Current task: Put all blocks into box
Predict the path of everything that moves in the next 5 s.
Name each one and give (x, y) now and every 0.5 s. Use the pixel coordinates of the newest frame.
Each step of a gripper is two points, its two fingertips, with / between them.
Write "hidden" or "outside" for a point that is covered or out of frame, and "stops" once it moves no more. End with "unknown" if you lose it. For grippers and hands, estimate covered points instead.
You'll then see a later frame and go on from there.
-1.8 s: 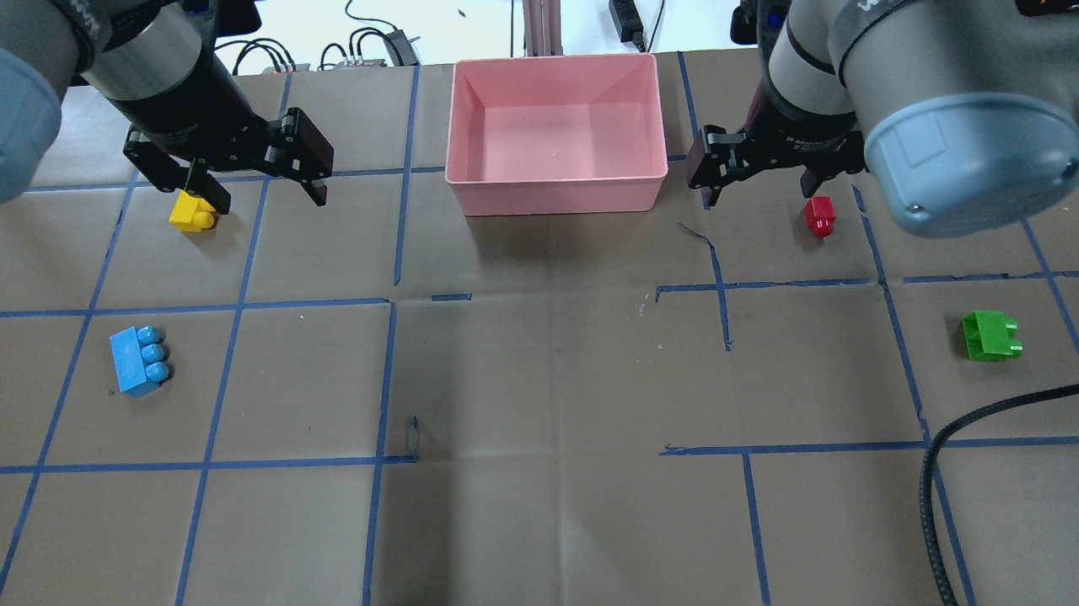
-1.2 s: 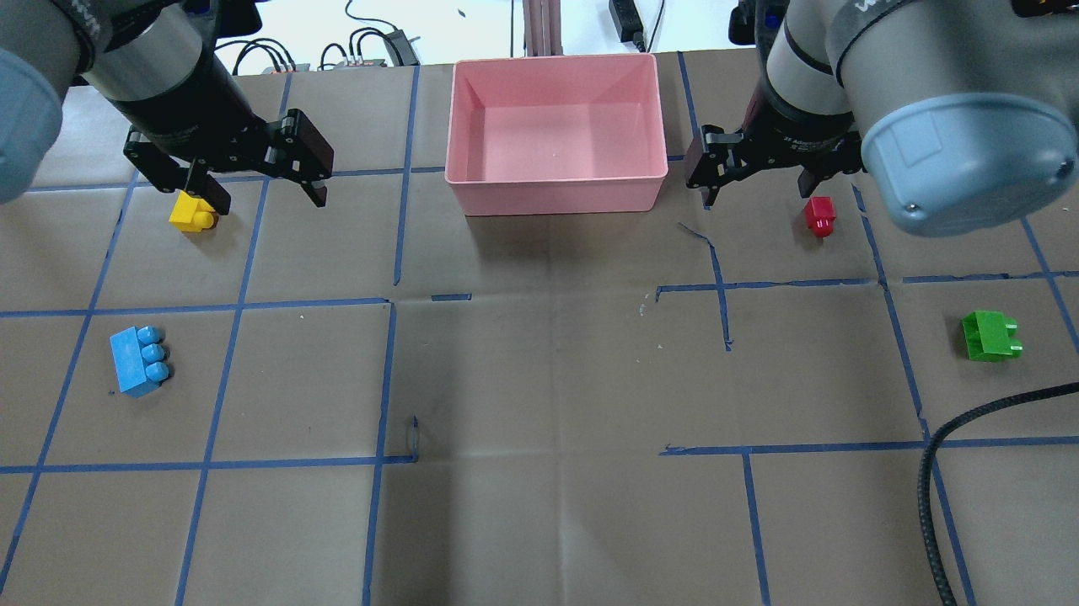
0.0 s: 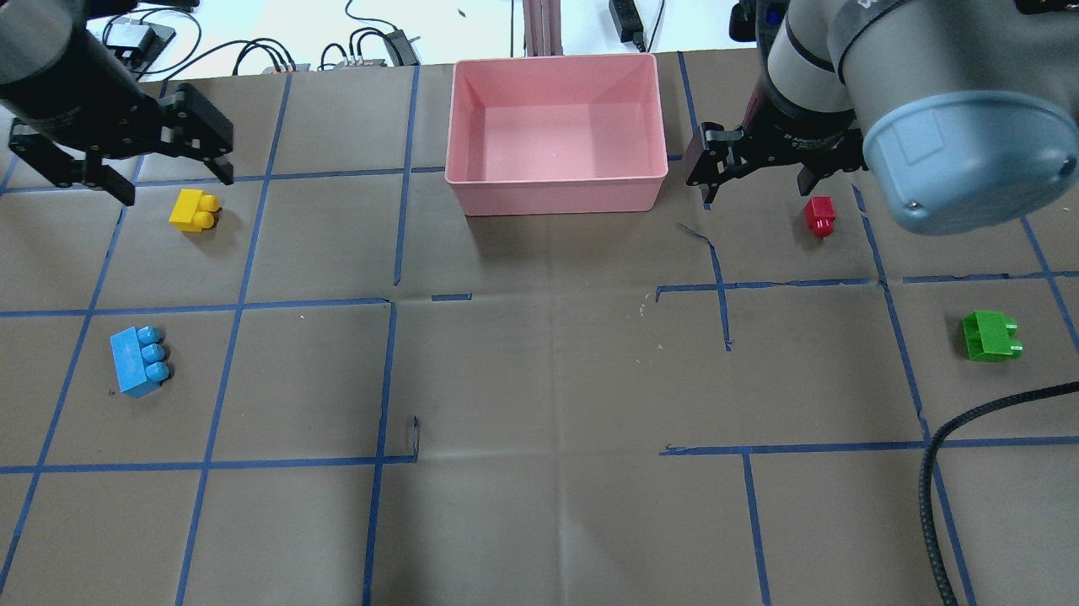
blue block: (140, 360) (140, 360) (140, 360) (140, 360) (140, 360) (140, 360) (140, 360) (140, 361) (136, 357) (113, 341) (69, 275)
robot's left gripper: (118, 200)/(207, 178) outside/(50, 211) outside/(21, 243) (9, 311)/(76, 274) (73, 343)/(132, 310) (99, 350)/(155, 319) (115, 358)/(168, 329) (119, 362)/(171, 333) (130, 360)/(166, 340) (119, 351)/(155, 332) (48, 279)/(90, 259)
robot's right gripper: (709, 196)/(796, 190) (711, 198)/(798, 191) (757, 198)/(842, 188) (897, 194)/(978, 188) (943, 223)/(1018, 223) (971, 267)/(1045, 274) (972, 286)/(1042, 297) (967, 302)/(1036, 311) (971, 321)/(1038, 327) (963, 333)/(1027, 338) (963, 336)/(1026, 340)

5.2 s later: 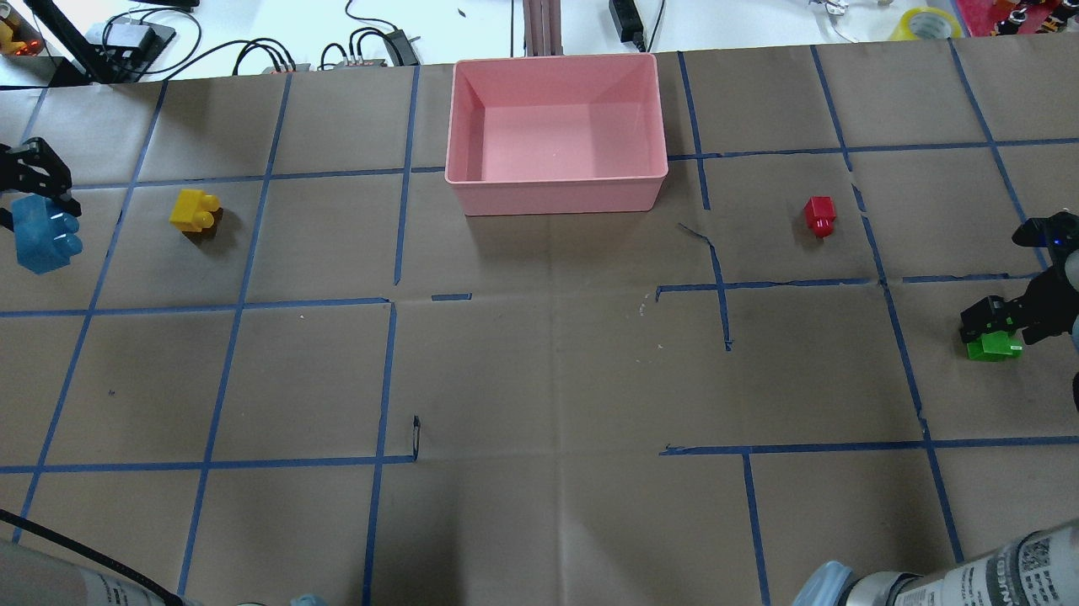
blue block: (46, 234) (163, 140) (317, 91) (413, 98) (464, 113) (493, 126) (496, 149) stops
green block: (991, 335) (1002, 332) (1023, 292) (1016, 198) (953, 117) (834, 46) (709, 57) (647, 56) (593, 51) (544, 148) (541, 155)
robot's left gripper: (36, 235)/(81, 216) (142, 133)/(188, 120) (315, 73)/(358, 62) (413, 82)/(453, 75) (455, 111)/(493, 107) (482, 119)/(519, 115) (472, 98)/(530, 89) (392, 52)/(458, 39) (258, 53)/(331, 42) (124, 83)/(192, 68) (113, 126)/(174, 116)
robot's right gripper: (964, 337)/(1025, 339) (975, 339)/(1017, 339) (1025, 304)/(1072, 303) (1029, 206)/(1077, 199) (903, 99)/(942, 86) (780, 48)/(819, 39) (684, 52)/(724, 56) (617, 46)/(656, 58) (550, 50)/(587, 65) (544, 62)/(602, 80) (653, 56)/(717, 62)

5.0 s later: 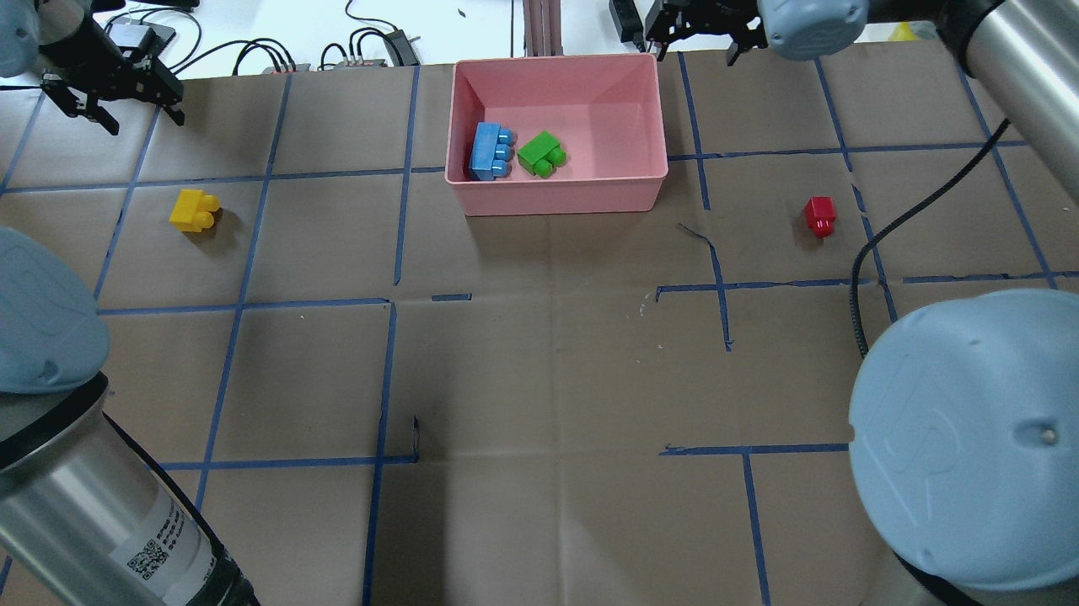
yellow block: (194, 210) (194, 210) (194, 210) (194, 210) (194, 209) (194, 209) (157, 147) (239, 93) (382, 89) (490, 116) (494, 149)
red block: (819, 215) (819, 215) (819, 215) (819, 215) (819, 215) (819, 215) (821, 215) (832, 198) (839, 165) (837, 106) (805, 71)
robot's left gripper: (117, 130)/(177, 121) (143, 179)/(193, 177) (172, 200)/(216, 200) (182, 211)/(224, 210) (189, 214)/(217, 213) (185, 210)/(213, 210) (149, 155)/(183, 155) (235, 92)/(275, 86) (415, 93)/(454, 79) (479, 115)/(515, 100) (466, 102)/(521, 78)
robot's right gripper: (662, 59)/(726, 64) (758, 115)/(824, 117) (790, 156)/(852, 157) (795, 202)/(854, 205) (792, 214)/(849, 218) (795, 219)/(841, 221) (805, 217)/(833, 218) (819, 196)/(841, 196) (829, 161)/(853, 161) (826, 97)/(850, 96) (797, 57)/(820, 57)

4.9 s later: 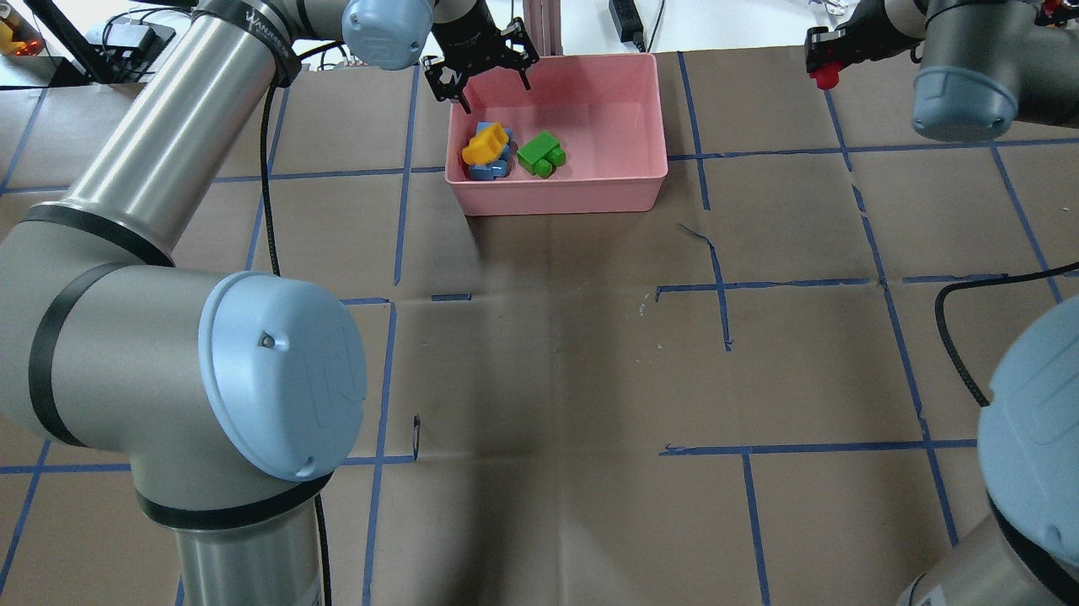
yellow block: (486, 145) (517, 162) (538, 173) stops
red block: (826, 72) (747, 68) (661, 66) (613, 82) (586, 140) stops
robot's left gripper: (473, 107)/(519, 87) (425, 77)/(484, 53) (277, 78)/(347, 62) (213, 129)/(296, 116) (237, 158)/(323, 143) (258, 167)/(344, 154) (261, 183)/(346, 170) (257, 185)/(343, 173) (249, 181)/(336, 173) (234, 182)/(322, 176) (235, 186)/(324, 180)
robot's right gripper: (810, 65)/(833, 65) (750, 51)/(772, 52) (649, 56)/(670, 61) (598, 79)/(621, 85) (579, 109)/(633, 122) (611, 114)/(674, 123) (664, 110)/(740, 110) (686, 152)/(773, 151) (705, 216)/(796, 215) (712, 225)/(805, 226) (713, 226)/(807, 228)

